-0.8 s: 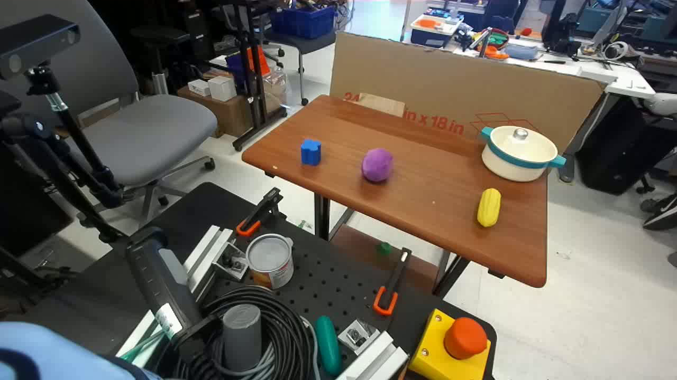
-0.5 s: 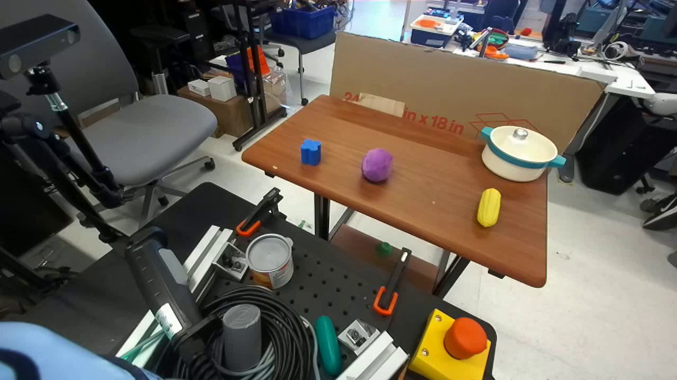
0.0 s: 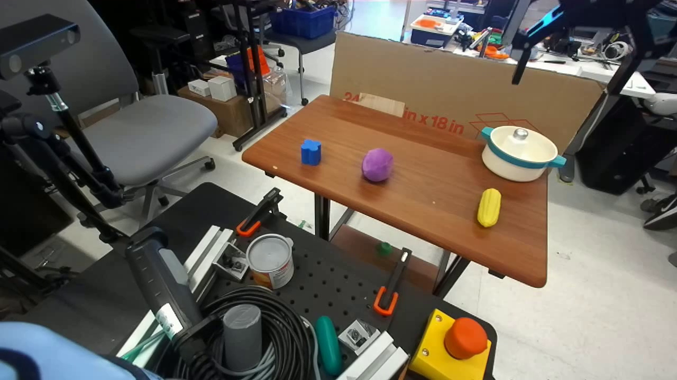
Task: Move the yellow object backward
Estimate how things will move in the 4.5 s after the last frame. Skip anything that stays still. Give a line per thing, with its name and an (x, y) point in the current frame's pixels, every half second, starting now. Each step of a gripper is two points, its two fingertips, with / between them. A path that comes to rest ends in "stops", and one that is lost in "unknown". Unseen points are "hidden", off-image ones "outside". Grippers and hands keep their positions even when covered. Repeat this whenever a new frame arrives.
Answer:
yellow toy corn: (489, 207) (489, 207) (489, 207) (493, 208) (489, 187) (459, 140) (441, 136) (435, 142) stops
gripper: (608, 92)/(519, 84) (552, 172)/(490, 156) (530, 206)/(476, 189) (508, 218)/(478, 207) (507, 202)/(488, 197) (467, 140)/(449, 138) (444, 131)/(428, 129) (442, 146)/(428, 145) (453, 146)/(425, 145) (463, 128)/(420, 128)

